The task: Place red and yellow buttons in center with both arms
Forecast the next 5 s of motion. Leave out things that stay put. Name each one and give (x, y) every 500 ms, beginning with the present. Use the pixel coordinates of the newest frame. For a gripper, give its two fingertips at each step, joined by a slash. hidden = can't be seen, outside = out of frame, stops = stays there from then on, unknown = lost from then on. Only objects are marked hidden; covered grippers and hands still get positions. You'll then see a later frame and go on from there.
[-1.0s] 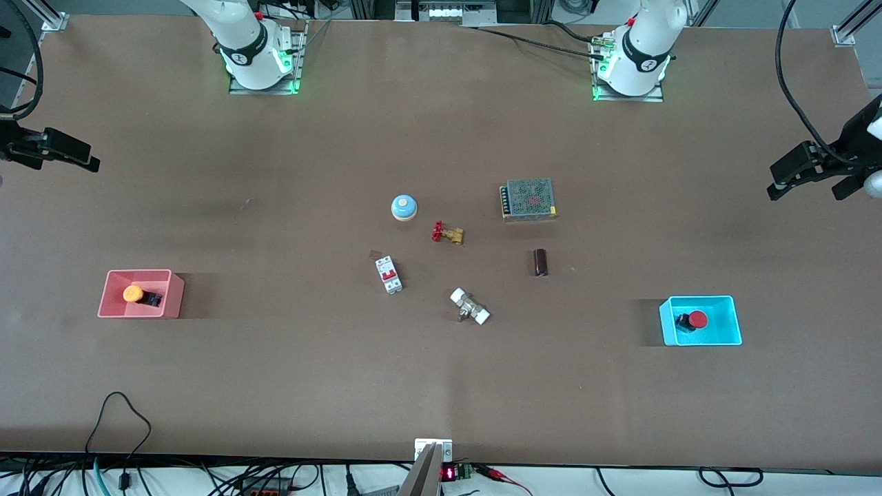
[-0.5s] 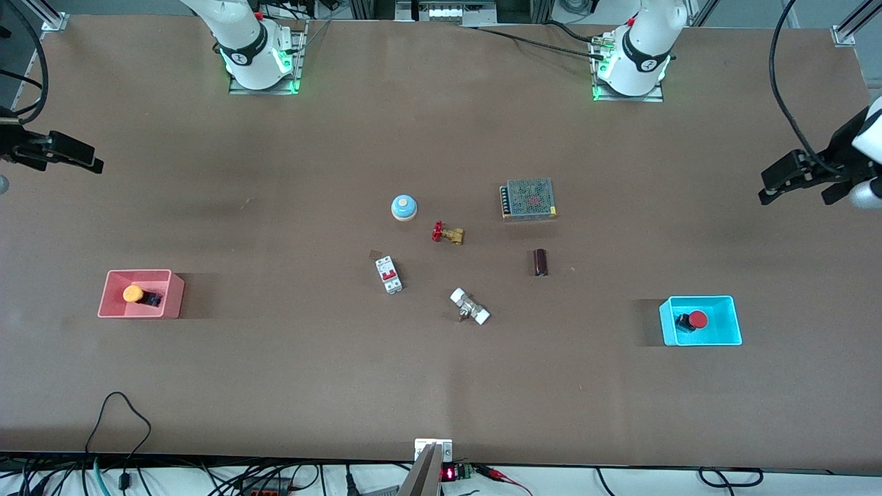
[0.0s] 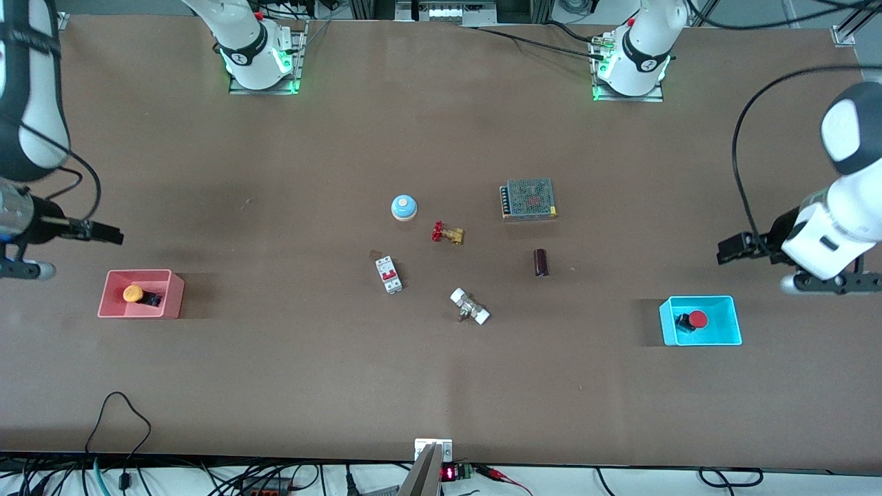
yellow push button: (142, 295) (142, 295) (142, 295) (142, 295) (142, 295) (141, 294) (141, 293) (139, 292) (126, 287) hidden hidden
robot's left gripper: (720, 260)/(769, 259) (703, 299)/(749, 299) (683, 311)/(723, 311) (681, 316)/(718, 315) (690, 320)/(707, 320) (704, 327)/(722, 327) (689, 316)/(708, 316) (608, 304)/(627, 301) (558, 299)/(575, 294) (521, 298)/(537, 293) (509, 293)/(525, 288)
robot's right gripper: (72, 233)/(118, 238) (98, 282)/(140, 282) (109, 290)/(150, 290) (117, 290)/(157, 289) (120, 294)/(158, 291) (116, 298)/(154, 296) (122, 299)/(155, 298) (132, 299)/(150, 298) (111, 296)/(132, 292) (199, 276)/(219, 273) (260, 263)/(279, 260)

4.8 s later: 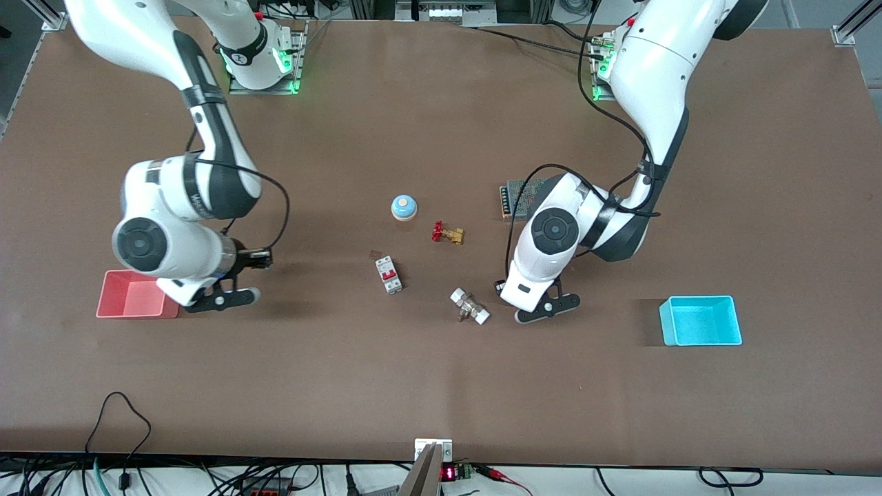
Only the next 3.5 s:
robot's left gripper: (512, 294)/(528, 289) (506, 298)/(530, 291) (528, 319)/(566, 304) (586, 312)/(628, 298) (647, 300)/(696, 291) (720, 269)/(775, 267) (729, 226)/(785, 227) (728, 214)/(784, 217)
robot's right gripper: (245, 265)/(265, 262) (266, 263)/(284, 262) (272, 268)/(289, 267) (274, 269)/(292, 269) (249, 281)/(287, 280) (147, 253)/(192, 258) (60, 220)/(114, 222) (52, 216)/(107, 217)

